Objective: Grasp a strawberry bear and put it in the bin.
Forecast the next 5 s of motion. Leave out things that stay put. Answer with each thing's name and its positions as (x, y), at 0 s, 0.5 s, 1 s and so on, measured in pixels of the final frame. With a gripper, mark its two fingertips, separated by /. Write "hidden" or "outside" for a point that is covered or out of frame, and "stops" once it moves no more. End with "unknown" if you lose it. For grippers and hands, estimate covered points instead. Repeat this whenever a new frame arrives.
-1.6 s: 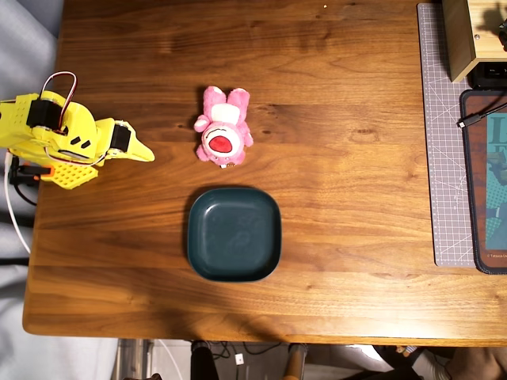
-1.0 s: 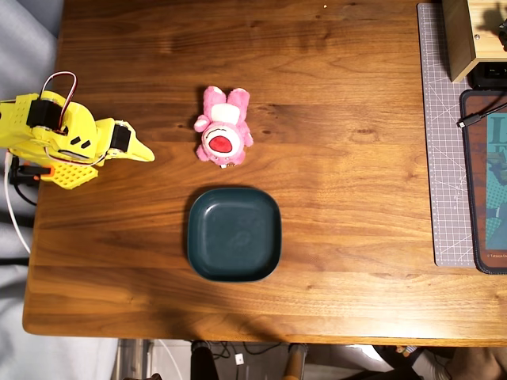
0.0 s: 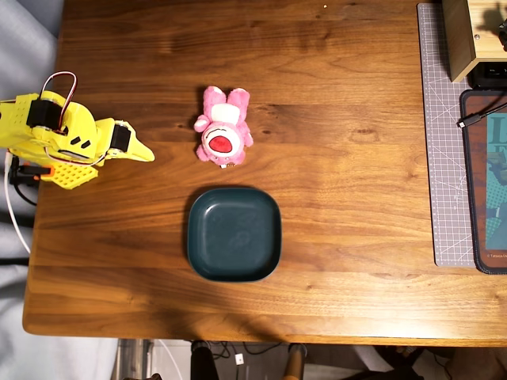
pink plush bear: (224, 127) (224, 127) (224, 127) (224, 127) (224, 127) (224, 127) (224, 127) (224, 126) (223, 126) (222, 127) (214, 126)
yellow gripper: (154, 158)/(151, 159) (156, 153)/(153, 155) (158, 148)/(156, 150) (174, 139)/(168, 142) (208, 125)/(191, 132) (230, 118)/(195, 130) (242, 122)/(199, 131) (247, 118)/(204, 128) (249, 117)/(205, 124) (242, 131)/(203, 129) (224, 134)/(200, 130)

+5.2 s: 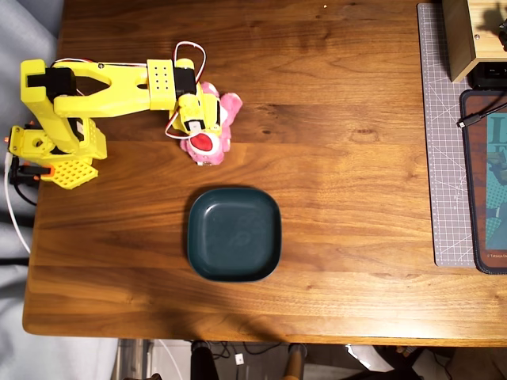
pink plush bear: (210, 124) (216, 140) (229, 172) (243, 207) (243, 217) (238, 230) (234, 244) (231, 252) stops
yellow gripper: (215, 131)/(198, 128) (220, 153)/(202, 148) (232, 189)/(213, 181) (246, 222)/(226, 212) (235, 213)/(216, 205) (203, 181)/(185, 176) (171, 148)/(155, 147) (159, 130)/(148, 133) (168, 132)/(157, 138) (159, 139)/(154, 142) (157, 140)/(154, 142)

